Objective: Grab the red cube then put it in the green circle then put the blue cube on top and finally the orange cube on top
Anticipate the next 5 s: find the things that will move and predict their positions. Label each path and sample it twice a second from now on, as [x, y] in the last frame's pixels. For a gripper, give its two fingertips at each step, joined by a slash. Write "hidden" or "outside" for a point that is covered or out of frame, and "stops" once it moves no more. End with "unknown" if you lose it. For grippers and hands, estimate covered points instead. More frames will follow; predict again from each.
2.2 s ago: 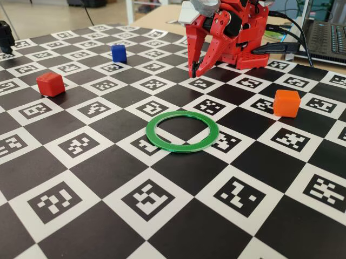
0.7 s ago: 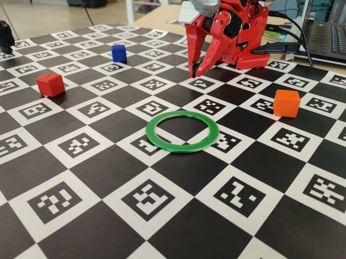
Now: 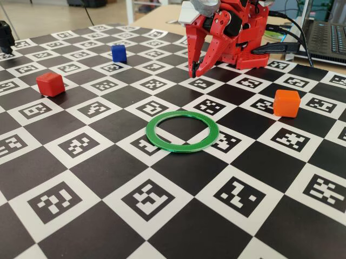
red robot gripper: [197, 76]/[192, 77] [198, 69]/[193, 70] [199, 62]/[194, 63] outside [61, 17]/[93, 15] [28, 36]/[77, 33] [12, 52]/[68, 49] [12, 63]/[66, 59] [11, 75]/[64, 69] [12, 83]/[62, 75] [14, 87]/[61, 78]

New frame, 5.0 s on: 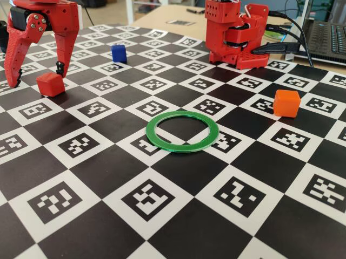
red cube: [51, 85] [51, 85] [51, 85] [70, 62] [91, 33] [137, 50] [183, 67] [196, 88] [189, 109] [187, 115] [186, 119]
red robot gripper: [14, 87]/[61, 78] [23, 92]/[62, 81] [34, 97]/[65, 85] [58, 73]/[81, 63] [78, 45]/[102, 36] [123, 63]/[147, 51] [167, 82]/[193, 66] [181, 104]/[206, 86] [176, 125]/[198, 106] [174, 131]/[196, 112] [173, 135]/[194, 116]

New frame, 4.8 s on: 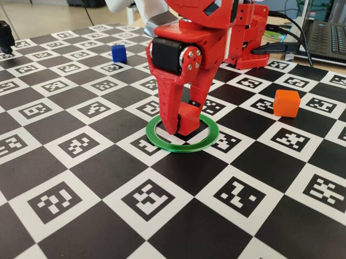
red robot gripper: [172, 134]/[194, 115] [173, 137]/[194, 118] [170, 134]/[197, 112] [145, 92]/[175, 76] [82, 30]/[121, 25] [75, 25]/[113, 23] [90, 45]/[124, 39] [99, 56]/[132, 49] [101, 59]/[134, 53] [93, 59]/[131, 56] [93, 58]/[131, 57]

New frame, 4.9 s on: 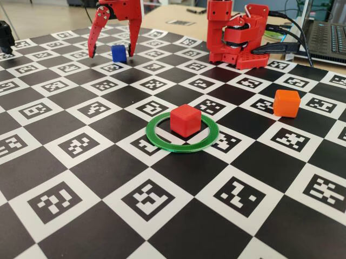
blue cube: [119, 53] [118, 53] [122, 53] [127, 47] [166, 50] [188, 53] [192, 68] [194, 85] [193, 93] [193, 93] [188, 99]
red robot gripper: [91, 58]/[131, 57] [97, 58]/[128, 57] [112, 58]/[131, 56] [116, 57]/[136, 48] [152, 63]/[173, 48] [170, 66]/[195, 50] [173, 80]/[199, 64] [175, 99]/[200, 80] [176, 106]/[199, 88] [176, 106]/[198, 89] [172, 113]/[195, 93]

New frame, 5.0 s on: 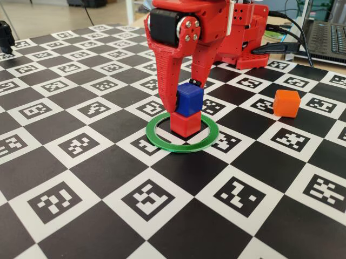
orange cube: [287, 104] [287, 104] [287, 104] [287, 104] [287, 104] [287, 104] [287, 104] [287, 104] [286, 102] [284, 98] [282, 94]
red robot gripper: [172, 113]/[195, 93] [159, 111]/[197, 89] [178, 60]/[214, 50] [262, 54]/[282, 47] [278, 81]/[294, 69] [273, 108]/[291, 91] [271, 121]/[289, 101] [277, 125]/[290, 104] [284, 124]/[290, 103] [282, 116]/[287, 99] [280, 109]/[284, 94]

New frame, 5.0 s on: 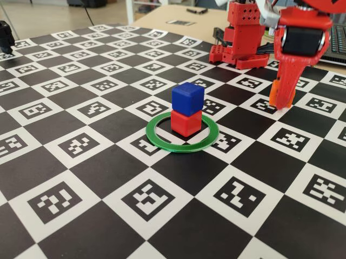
orange cube: [282, 94] [257, 77] [232, 60] [210, 49] [198, 58] [195, 66] [191, 70] [191, 74] stops
red robot gripper: [280, 109]/[284, 94] [250, 93]/[262, 76] [220, 76]/[239, 58] [193, 65]/[219, 45] [180, 73]/[207, 54] [178, 83]/[204, 62] [175, 86]/[201, 65] [175, 90]/[201, 70] [164, 94]/[202, 72] [151, 67]/[209, 54] [149, 49]/[179, 41]

